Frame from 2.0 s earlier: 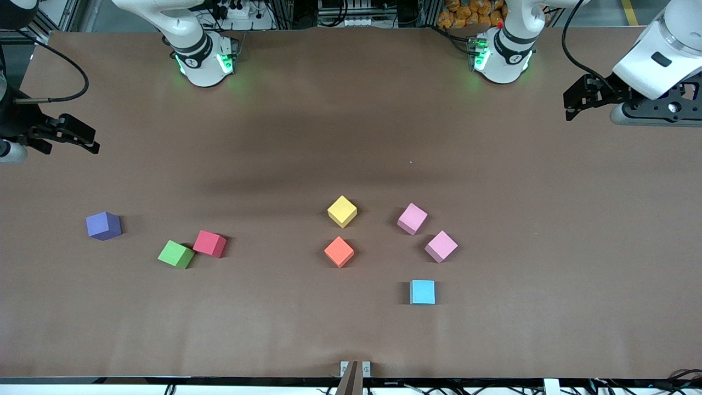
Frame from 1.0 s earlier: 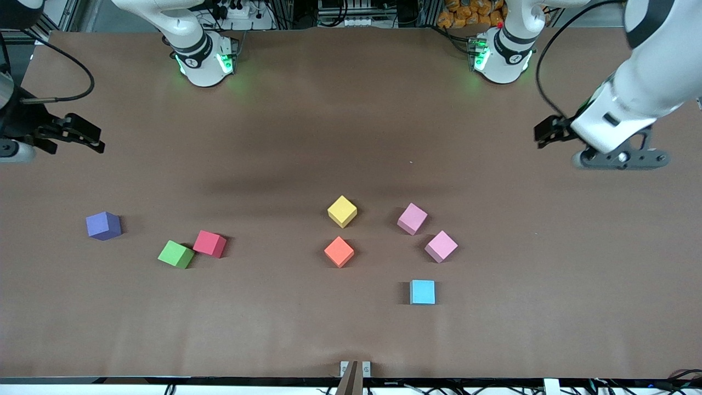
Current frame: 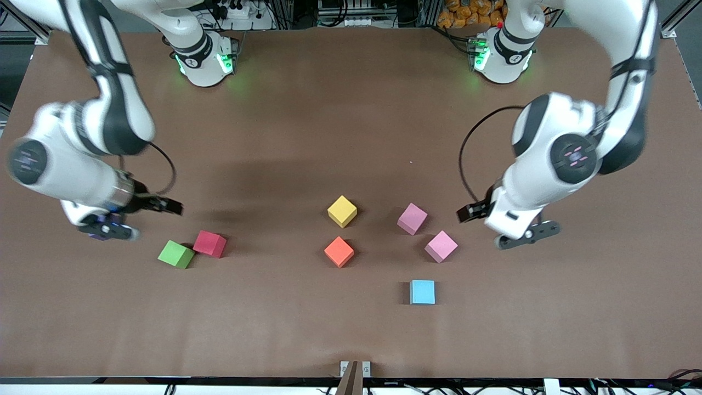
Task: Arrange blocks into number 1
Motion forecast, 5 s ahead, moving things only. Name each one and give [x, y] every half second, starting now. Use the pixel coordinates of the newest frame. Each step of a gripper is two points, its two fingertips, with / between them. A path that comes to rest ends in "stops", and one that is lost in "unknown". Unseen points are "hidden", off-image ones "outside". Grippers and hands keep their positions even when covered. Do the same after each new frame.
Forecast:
red block: [209, 244] [209, 244] [209, 244] [209, 244] [209, 244] [210, 244] [214, 247] [234, 229] [267, 195] [302, 159] [337, 122]
pink block: [441, 246] [441, 246] [441, 246] [441, 246] [441, 246] [441, 246] hidden [441, 246] [436, 244] [429, 241] [423, 238]
robot's left gripper: [466, 219]/[500, 209] [450, 245]/[478, 231] [438, 250]/[463, 233] [429, 254]/[452, 235] [429, 256]/[452, 237] [429, 256]/[451, 237] [428, 254]/[450, 236] [433, 253]/[446, 241] [435, 257]/[448, 245] [435, 258]/[451, 248] [417, 243]/[435, 236]
robot's right gripper: [149, 206]/[180, 211] [185, 227]/[213, 235] [187, 234]/[214, 242] [190, 236]/[216, 245] [192, 238]/[218, 247] [195, 241]/[219, 249] [202, 244]/[218, 250] [219, 231]/[238, 234] [267, 188]/[287, 189] [312, 147]/[330, 146] [328, 121]/[345, 121]

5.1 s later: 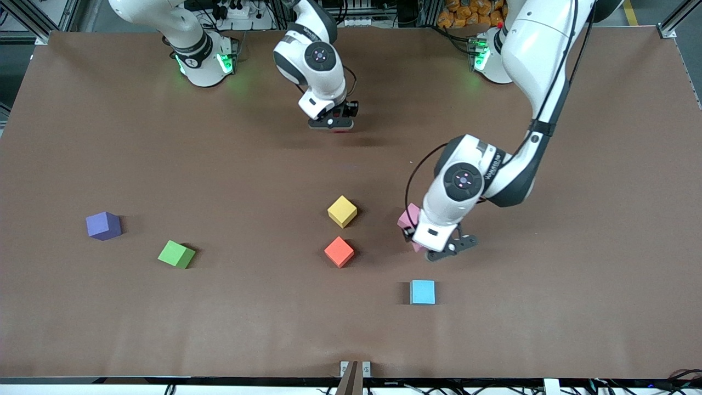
pink block: [422, 238] [417, 210] [412, 184] [408, 173] [406, 171] [390, 158] [351, 136] [343, 139] [340, 137] stops
robot's left gripper: [414, 240]/[432, 233] [396, 216]/[415, 213] [393, 184]/[412, 183] [391, 173]/[410, 173] [390, 172]/[409, 171] [375, 159]/[394, 159] [339, 131]/[357, 131] [333, 138]/[349, 136] [330, 135]/[346, 134] stops
robot's right gripper: [329, 119]/[346, 119] [330, 113]/[347, 114] [330, 114]/[346, 115] [328, 111]/[351, 113] [325, 116]/[353, 118] [274, 150]/[305, 153] [182, 201]/[213, 206] [138, 234]/[165, 244] [150, 245]/[174, 257] [159, 246]/[184, 257] [160, 248]/[184, 259]

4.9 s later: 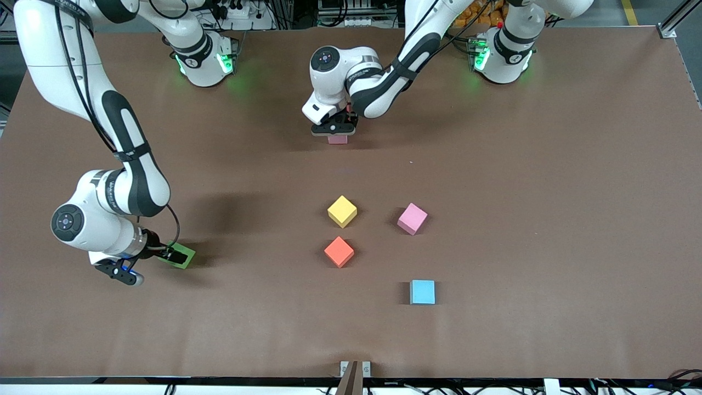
green block: [175, 255] [176, 254] [184, 249] [202, 239] [245, 214] [306, 180] [331, 161] [334, 154] [336, 150] stops
robot's left gripper: [328, 131]/[345, 130] [324, 129]/[347, 128] [322, 146]/[350, 144] [370, 197]/[398, 185] [407, 221]/[430, 202] [408, 224]/[426, 201] [405, 227]/[422, 203] [405, 226]/[421, 203] [405, 225]/[420, 202] [413, 228]/[424, 212] [407, 227]/[420, 213]
robot's right gripper: [160, 247]/[184, 258] [164, 249]/[186, 259] [171, 250]/[186, 255] [189, 235]/[206, 238] [237, 210]/[255, 212] [294, 174]/[312, 172] [320, 158]/[337, 155] [326, 148]/[343, 148] [328, 144]/[344, 144] [327, 144]/[343, 145] [322, 145]/[349, 146]

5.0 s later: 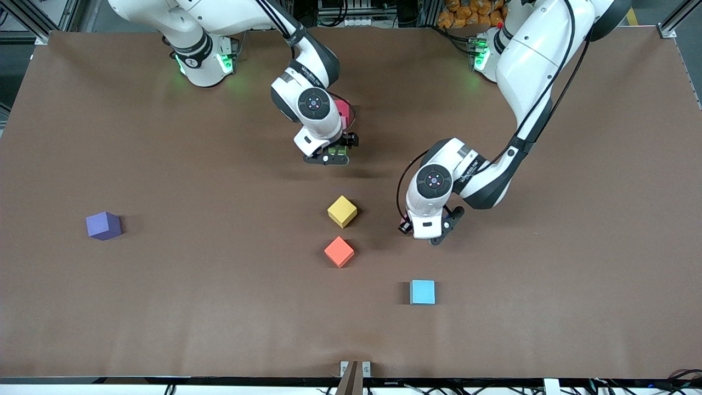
pink block: hidden hidden [381, 172] [351, 123] [338, 95] [341, 87] [341, 90] [339, 95] hidden [339, 100] hidden
robot's left gripper: [408, 228]/[420, 213] [396, 216]/[411, 203] [364, 175]/[381, 165] [333, 124]/[351, 117] [326, 89]/[343, 85] [332, 82]/[350, 81] [334, 89]/[351, 89] [329, 96]/[347, 96] [330, 101]/[347, 101] [327, 105]/[353, 103] [327, 133]/[356, 124]
robot's right gripper: [322, 145]/[348, 146] [317, 168]/[345, 171] [282, 200]/[310, 209] [248, 217]/[274, 231] [215, 226]/[239, 244] [203, 229]/[227, 247] [201, 230]/[225, 247] [195, 231]/[219, 249] [142, 216]/[171, 229] [119, 201]/[149, 213] [151, 201]/[180, 215]

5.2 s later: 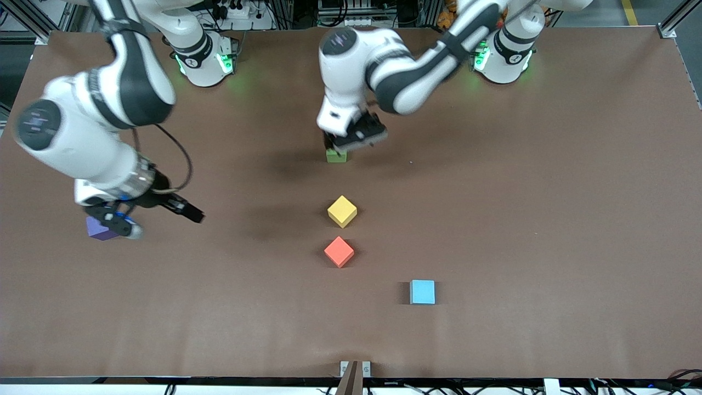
yellow block: [342, 211] [342, 211] [342, 211] [342, 211] [342, 211] [342, 211] [343, 212] [345, 208] [333, 192] [333, 179] [335, 168]
robot's left gripper: [337, 150]/[367, 141] [406, 212]/[437, 200] [469, 239]/[501, 227] [500, 241]/[534, 232] [521, 225]/[557, 221] [554, 186]/[594, 184] [574, 163]/[619, 161] [573, 148]/[617, 145] [573, 143]/[617, 140] stops
robot's right gripper: [171, 203]/[198, 218] [240, 210]/[262, 231] [294, 213]/[315, 234] [318, 213]/[341, 230] [323, 209]/[347, 224] [328, 208]/[351, 222] [333, 212]/[349, 222] [335, 210]/[352, 216] [320, 196]/[338, 197] [323, 174]/[341, 173] [325, 173]/[342, 172]

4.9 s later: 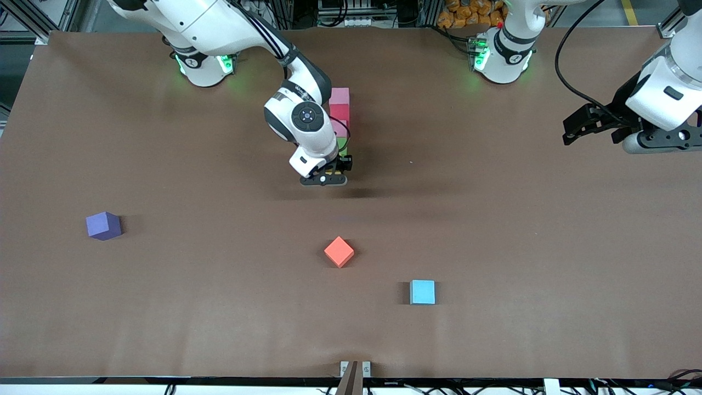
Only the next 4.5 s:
robot's right gripper: [324, 173]/[341, 172] [328, 171]/[345, 170] [328, 171]/[348, 169] [309, 179]/[339, 179] [257, 179]/[291, 184] [155, 175]/[191, 181] [90, 169]/[128, 176] [62, 170]/[103, 173] [51, 170]/[93, 172] [47, 169]/[90, 170]

